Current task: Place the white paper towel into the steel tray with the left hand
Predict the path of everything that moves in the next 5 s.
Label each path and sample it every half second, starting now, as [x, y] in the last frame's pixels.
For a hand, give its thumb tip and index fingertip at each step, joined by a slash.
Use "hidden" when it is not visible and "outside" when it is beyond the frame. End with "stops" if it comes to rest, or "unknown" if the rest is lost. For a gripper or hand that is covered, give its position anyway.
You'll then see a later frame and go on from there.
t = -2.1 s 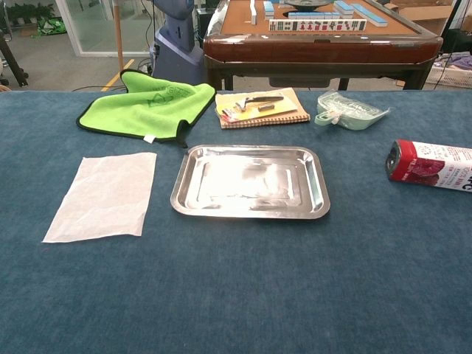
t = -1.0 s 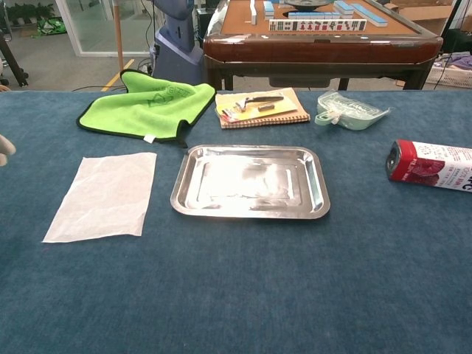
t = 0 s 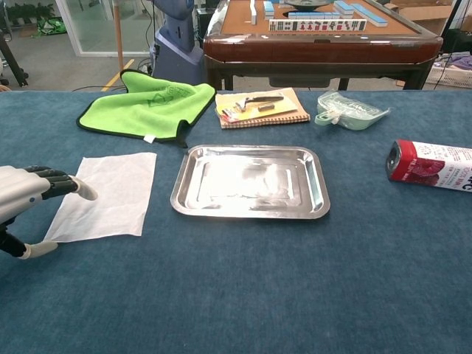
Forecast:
white paper towel: [105, 197] [105, 197] [105, 197] [114, 192] [130, 180] [143, 168] [146, 156] [177, 135] [249, 156] [230, 168] [214, 173]
five-fingered robot hand: [56, 245]/[95, 197] [56, 245]/[93, 201] [57, 246]/[90, 203] [62, 234]/[85, 201] [78, 209]/[90, 190] [103, 180]/[107, 172] [118, 157]/[119, 152] [148, 114]/[150, 109] [214, 130]/[215, 124] [199, 161]/[200, 157] [177, 174]/[185, 167]

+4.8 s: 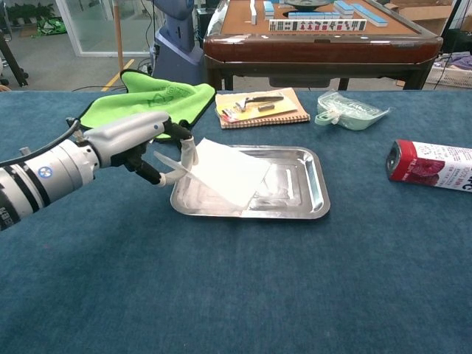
white paper towel: [218, 171] [207, 175] [200, 175] [201, 172] [217, 169] [223, 170] [222, 170] [222, 170] [222, 170] [224, 170] [238, 176]
five-fingered robot hand: [186, 171]/[187, 167] [164, 178]/[181, 165] [151, 178]/[167, 145] [149, 174]/[163, 136] [165, 173]/[178, 137] [164, 165]/[167, 131] [176, 139]/[187, 111] [215, 134]/[212, 138] [237, 143]/[229, 142] [246, 156]/[235, 153] [263, 175]/[251, 171]

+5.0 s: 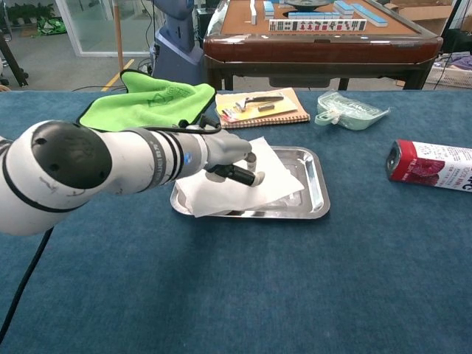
white paper towel: [238, 176] [252, 189] [253, 192] [252, 192] [252, 192] [254, 189] [254, 185] [251, 184] stops
five-fingered robot hand: [263, 175]/[251, 171] [281, 189]/[268, 186] [264, 182]/[253, 181] [234, 189]/[223, 186] [220, 193]/[207, 189] [222, 192]/[209, 187] [226, 187]/[213, 180] [225, 178]/[212, 173] [222, 163]/[213, 158] [185, 124]/[184, 120] [87, 95]/[98, 90]

